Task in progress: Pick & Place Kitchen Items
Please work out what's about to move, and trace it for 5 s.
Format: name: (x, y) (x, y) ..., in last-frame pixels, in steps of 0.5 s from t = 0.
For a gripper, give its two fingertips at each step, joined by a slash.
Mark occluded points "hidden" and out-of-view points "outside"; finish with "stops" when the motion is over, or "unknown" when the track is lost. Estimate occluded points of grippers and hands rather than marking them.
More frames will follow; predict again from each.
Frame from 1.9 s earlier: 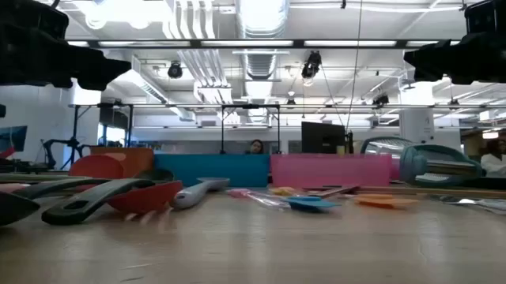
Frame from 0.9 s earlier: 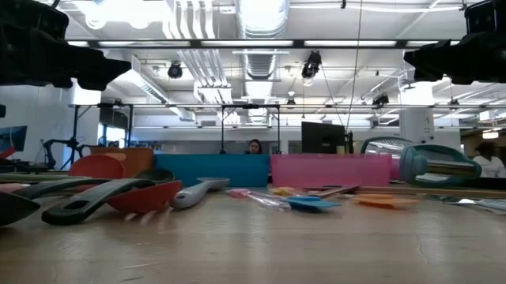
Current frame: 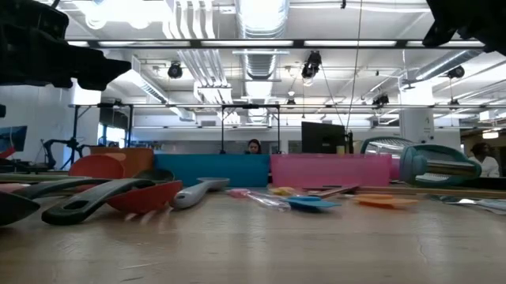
robot's left gripper: (132, 82)/(105, 73) (132, 82)/(105, 73) (132, 82)/(105, 73) (132, 82)/(105, 73) (132, 82)/(105, 74) (134, 57)/(108, 38) (131, 31)/outside (136, 55)/(132, 30) (139, 91)/(139, 82) (124, 133)/(121, 137) (125, 113)/(115, 123)
robot's right gripper: outside outside outside (309, 34)/(309, 35) (318, 54)/(318, 55) (319, 56)/(319, 56) (319, 57)/(320, 58) (319, 55)/(319, 56) (317, 51)/(318, 52) (319, 58)/(319, 59) (320, 61)/(320, 62)

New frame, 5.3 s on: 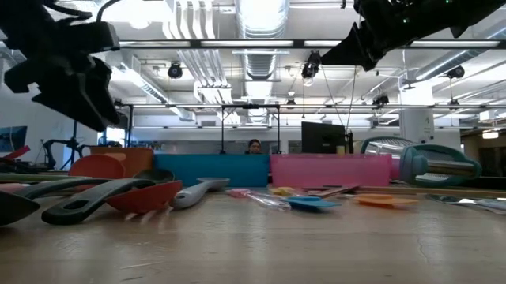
green-handled knife: (70, 179) (70, 179) (70, 179) (70, 179) (70, 179) (70, 179) (72, 178) (82, 173) (92, 168) (117, 134) (143, 98)
red spoon with metal handle: (63, 179) (63, 179) (63, 179) (63, 179) (63, 179) (63, 179) (63, 179) (62, 179) (60, 179) (53, 181) (46, 182)
robot's left gripper: (118, 125)/(102, 134) (117, 138)/(99, 150) (112, 162)/(90, 174) (110, 176)/(86, 189) (104, 187)/(81, 199) (96, 196)/(75, 208) (96, 197)/(76, 207) (98, 199)/(93, 202) (99, 196)/(97, 197) (129, 145)/(128, 145) (160, 94)/(161, 95)

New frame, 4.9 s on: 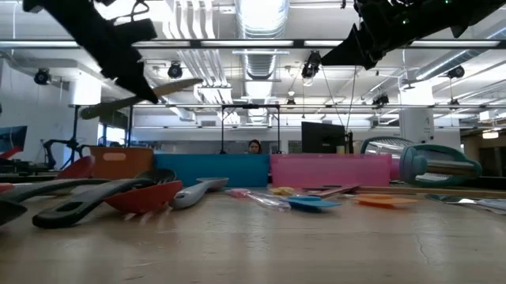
green-handled knife: (141, 98) (149, 97) (147, 120) (145, 140) (144, 153) hidden hidden hidden hidden hidden hidden
robot's left gripper: (157, 100)/(157, 100) (161, 102)/(162, 102) (151, 125)/(153, 126) (147, 145)/(149, 146) (142, 161)/(143, 162) (141, 169)/(142, 170) (139, 169)/(143, 173) (141, 167)/(147, 170) (140, 154)/(145, 157) (141, 132)/(146, 132) (159, 95)/(161, 92)

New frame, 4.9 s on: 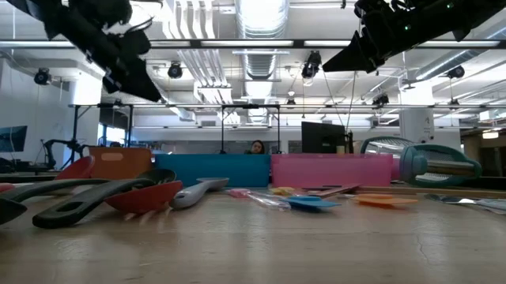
black serving spoon: (29, 196) (29, 196) (29, 196) (29, 196) (29, 196) (29, 197) (29, 200) (28, 204) (119, 177) (167, 154) (188, 133)
black slotted spoon: (103, 196) (103, 196) (103, 196) (103, 196) (103, 196) (103, 196) (103, 196) (103, 196) (117, 194) (123, 193) (123, 193)
robot's left gripper: (157, 101)/(159, 98) (151, 90)/(151, 87) (132, 91)/(128, 89) (124, 120)/(112, 120) (125, 150)/(97, 152) (108, 167)/(73, 171) (112, 189)/(76, 195) (109, 190)/(81, 194) (105, 189)/(99, 190) (121, 164)/(117, 165) (172, 94)/(170, 96)
robot's right gripper: (322, 68)/(322, 69) (322, 68)/(322, 69) (321, 66)/(322, 67) (318, 57)/(319, 58) stops

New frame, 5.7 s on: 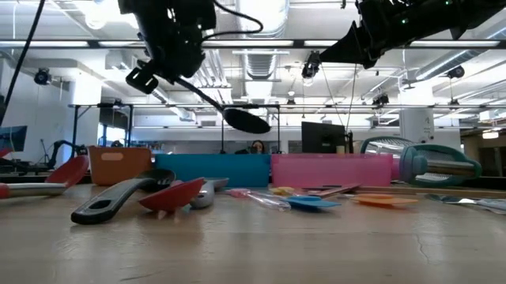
black serving spoon: (217, 104) (215, 119) (213, 134) (212, 147) (212, 151) (212, 154) hidden hidden hidden hidden hidden
robot's left gripper: (173, 82)/(172, 83) (185, 97)/(184, 98) (180, 118)/(179, 119) (182, 124)/(181, 125) (187, 137)/(186, 138) (191, 138)/(185, 142) (189, 140)/(181, 146) (190, 118)/(184, 125) (199, 77)/(197, 85) (184, 57)/(187, 64) (180, 87)/(184, 91)
robot's right gripper: (318, 58)/(319, 59) (319, 58)/(319, 59) (319, 58)/(319, 59) (319, 58)/(319, 59) (319, 58)/(319, 59) (319, 61)/(320, 62) (320, 62)/(320, 63) (322, 68)/(322, 69) stops

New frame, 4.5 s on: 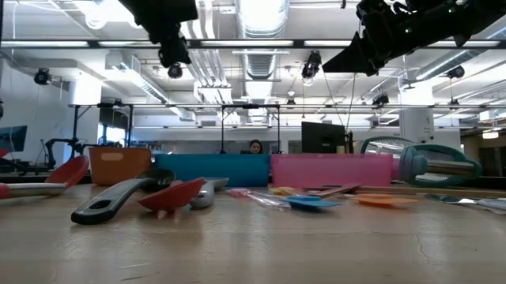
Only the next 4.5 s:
robot's left gripper: (184, 57)/(187, 64) (180, 87)/(184, 91) (184, 110)/(186, 114) (186, 74)/(190, 78) (184, 69)/(187, 74) (186, 68)/(189, 72) (185, 73)/(188, 78) stops
robot's right gripper: (322, 69)/(322, 69) (322, 69)/(322, 69) (315, 81)/(315, 82) (320, 94)/(320, 95) (346, 108)/(345, 109) (357, 129)/(349, 129) (345, 168)/(331, 164) (348, 183)/(335, 178) (349, 188)/(338, 185) (348, 194)/(338, 190)

